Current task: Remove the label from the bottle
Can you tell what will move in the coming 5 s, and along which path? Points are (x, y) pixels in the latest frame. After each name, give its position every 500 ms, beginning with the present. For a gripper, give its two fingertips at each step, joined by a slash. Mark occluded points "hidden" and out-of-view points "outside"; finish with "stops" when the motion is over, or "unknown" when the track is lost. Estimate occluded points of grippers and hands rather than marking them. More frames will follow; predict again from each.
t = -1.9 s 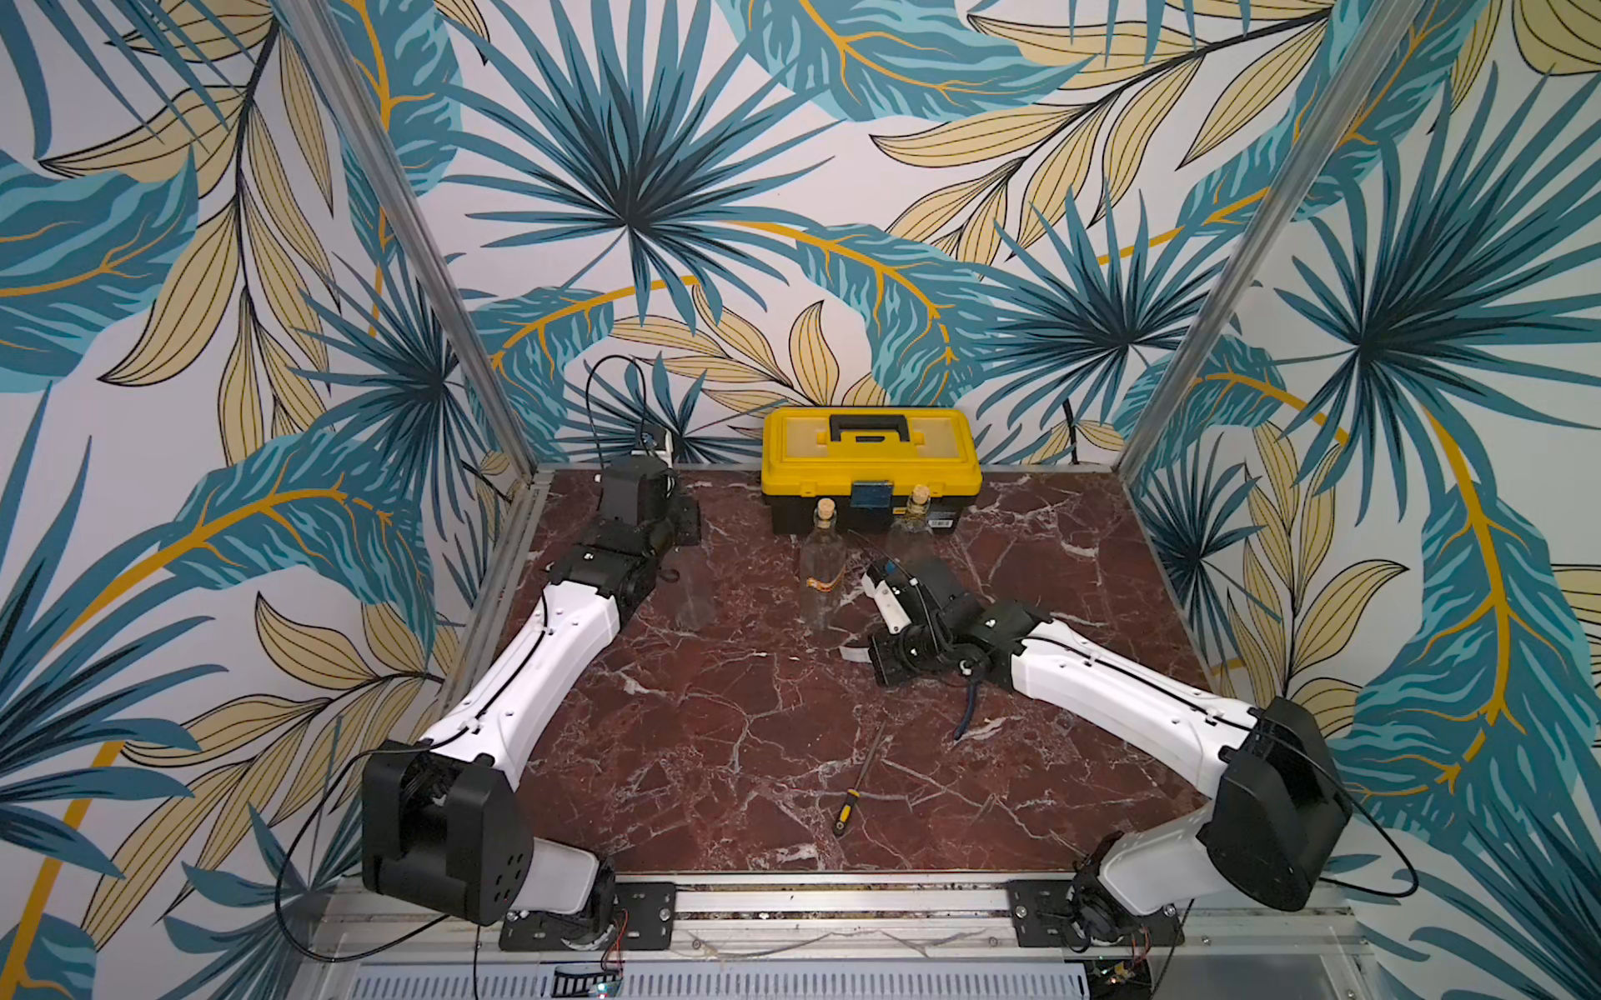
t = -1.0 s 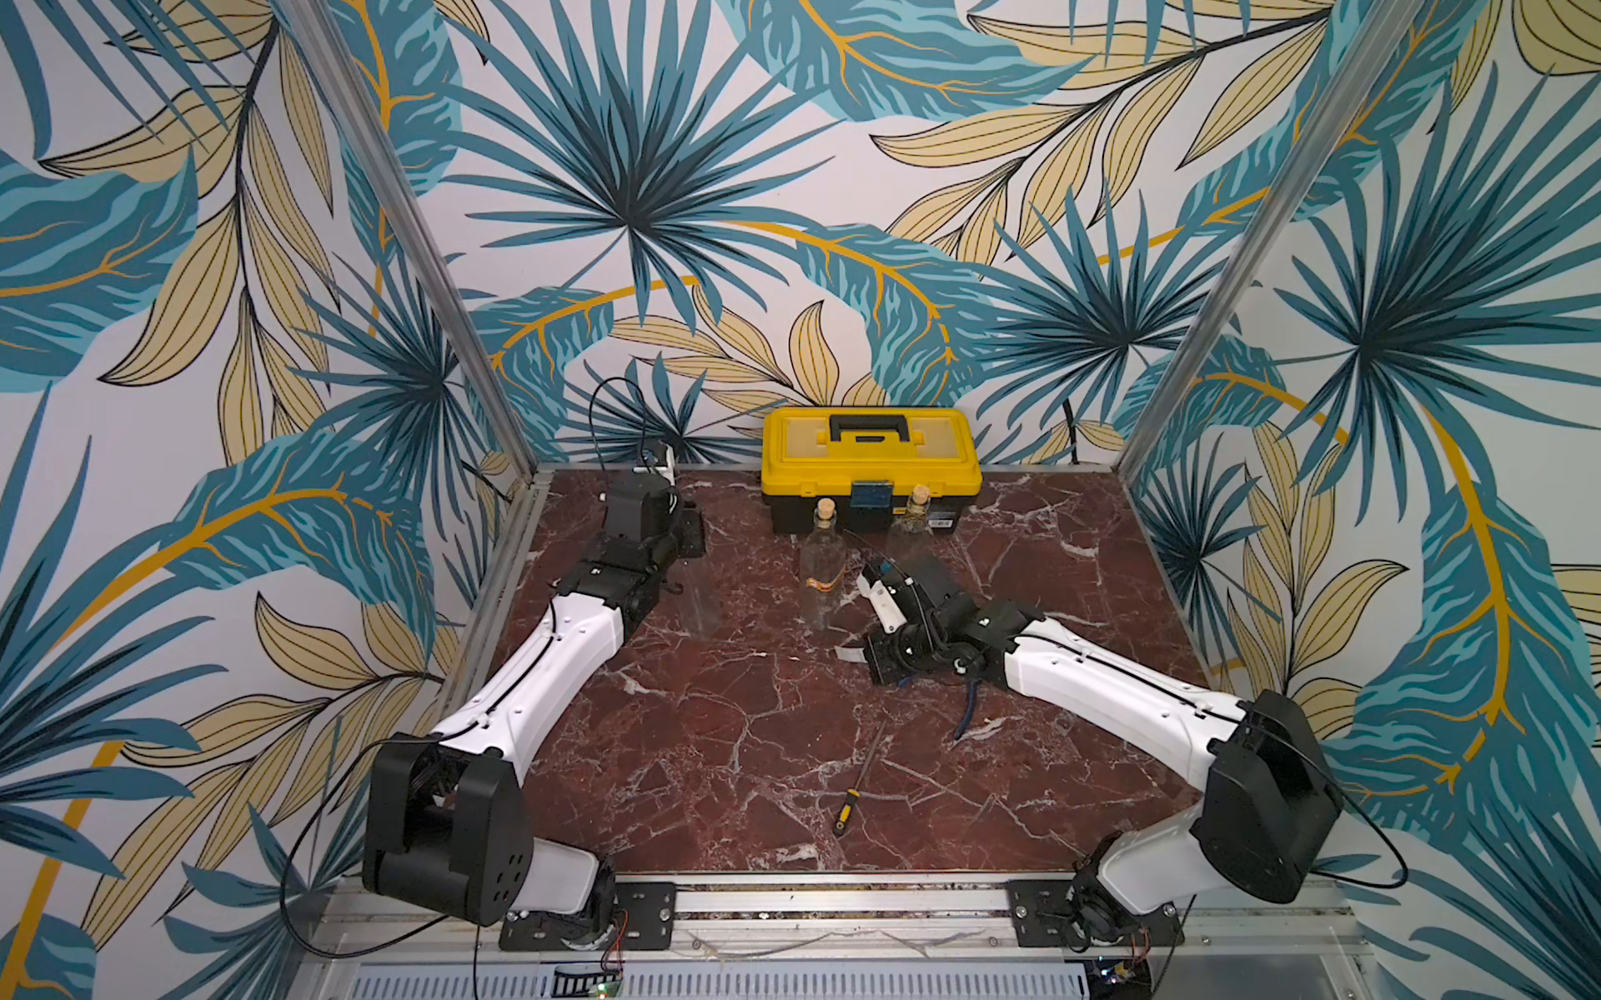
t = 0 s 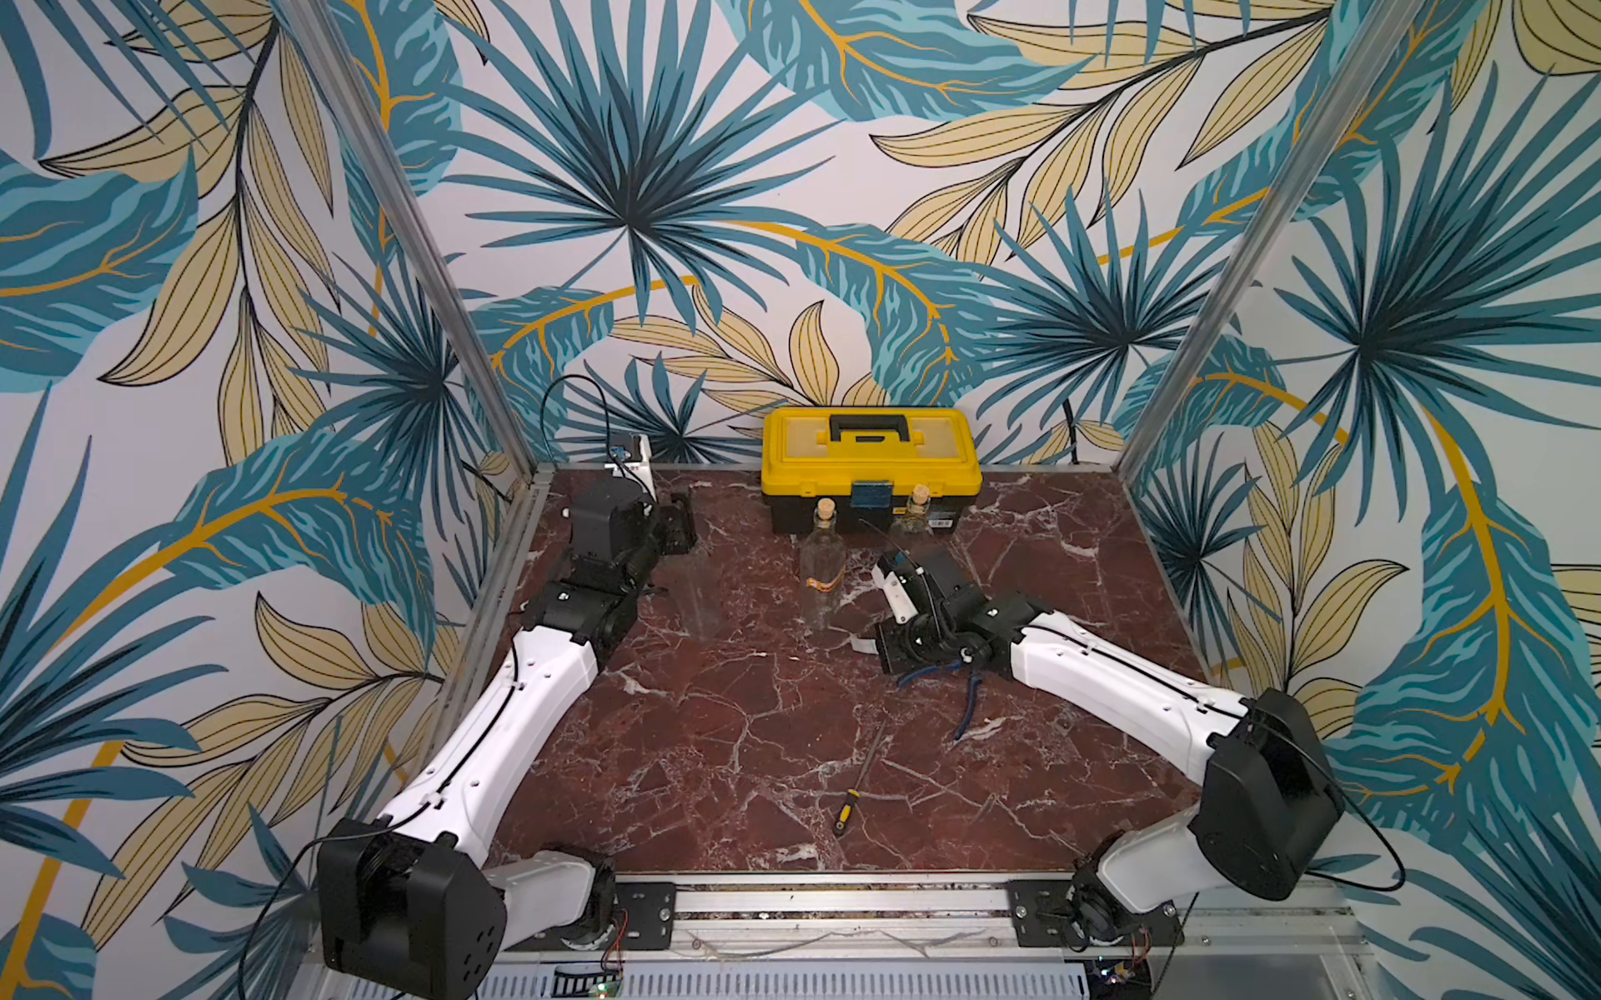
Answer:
clear glass bottle with cork: (823, 572) (823, 572) (823, 572) (823, 572) (823, 572) (823, 572) (827, 576) (819, 594) (812, 611) (813, 630) (807, 634)
orange label: (823, 585) (823, 585) (823, 585) (823, 585) (823, 585) (823, 585) (826, 588) (818, 602) (810, 617) (816, 635) (805, 641)
left gripper: (691, 547)/(685, 505) (702, 548)/(700, 498) (762, 559)/(762, 512) (823, 550)/(825, 507) (833, 542)/(838, 505) (828, 537)/(833, 512) (822, 537)/(827, 519) (805, 547)/(808, 529) (789, 558)/(789, 538) (783, 570)/(783, 550) (777, 568)/(777, 548)
right gripper: (883, 670)/(876, 637) (892, 655)/(888, 622) (883, 652)/(881, 617) (886, 637)/(883, 602) (891, 632)/(888, 597) (891, 630)/(888, 595) (885, 636)/(880, 601) (867, 665)/(854, 631) (849, 694)/(828, 661) (841, 695)/(810, 662) (832, 703)/(796, 673)

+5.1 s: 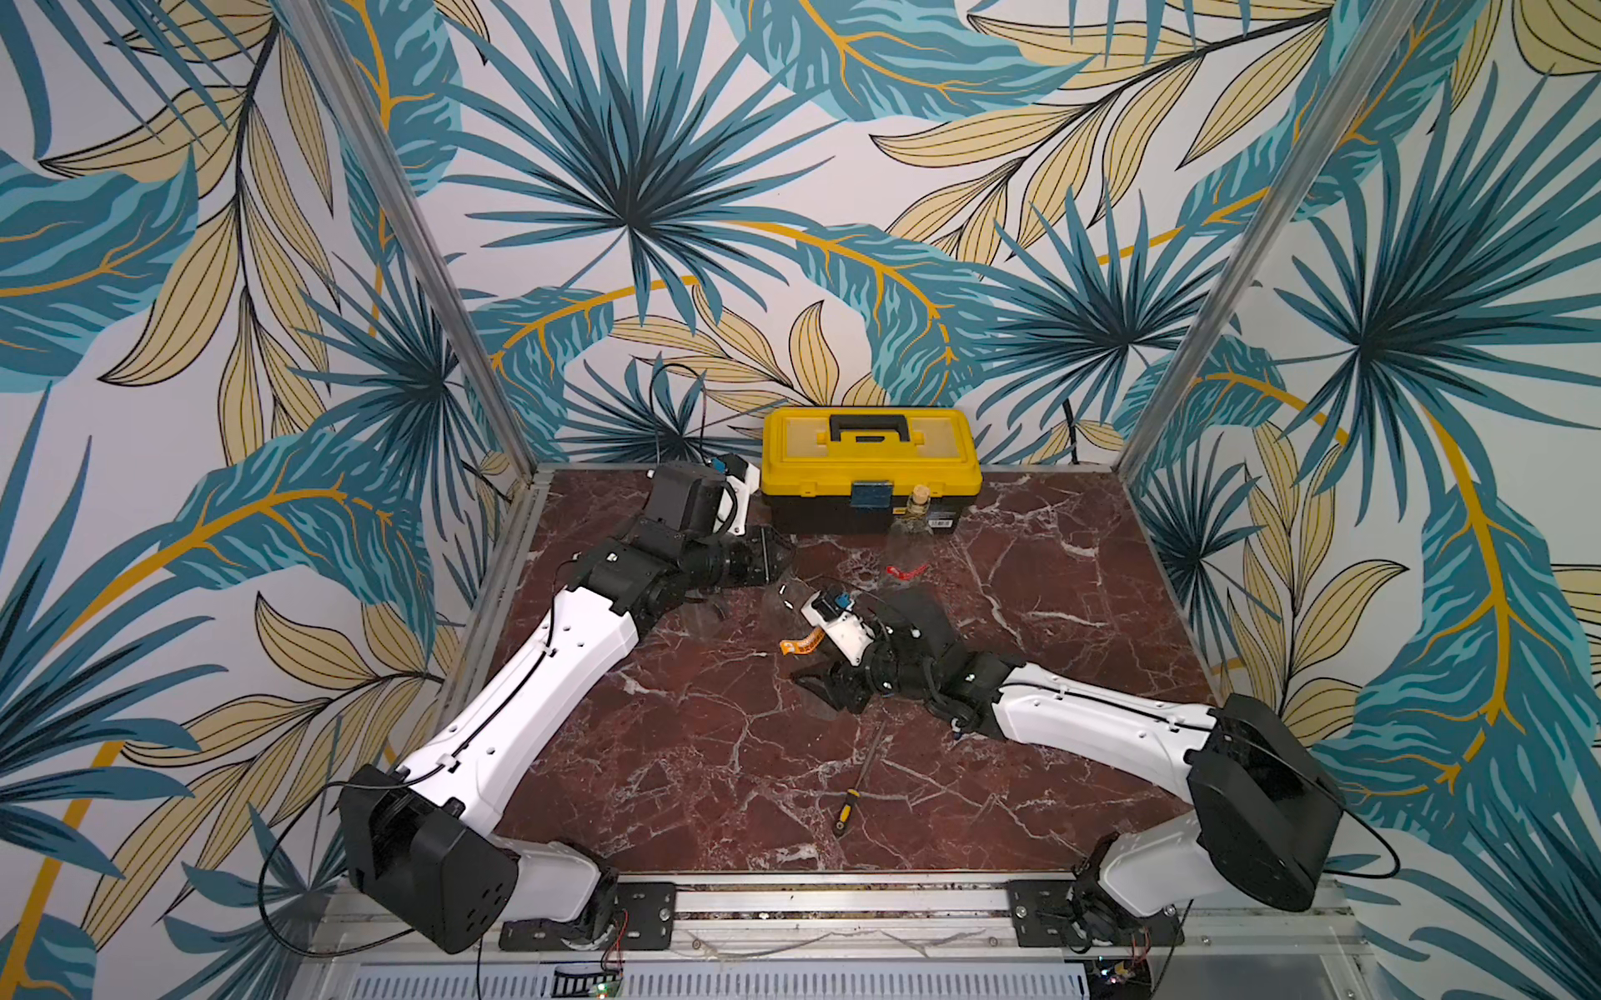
right gripper: (831, 705)/(793, 675) (843, 710)/(803, 680) (850, 715)/(803, 695) (856, 715)/(805, 699) (858, 710)/(805, 694) (861, 710)/(805, 692) (861, 711)/(807, 693) (866, 717)/(813, 697) (870, 690)/(831, 662) (858, 685)/(824, 656) (834, 691)/(807, 657)

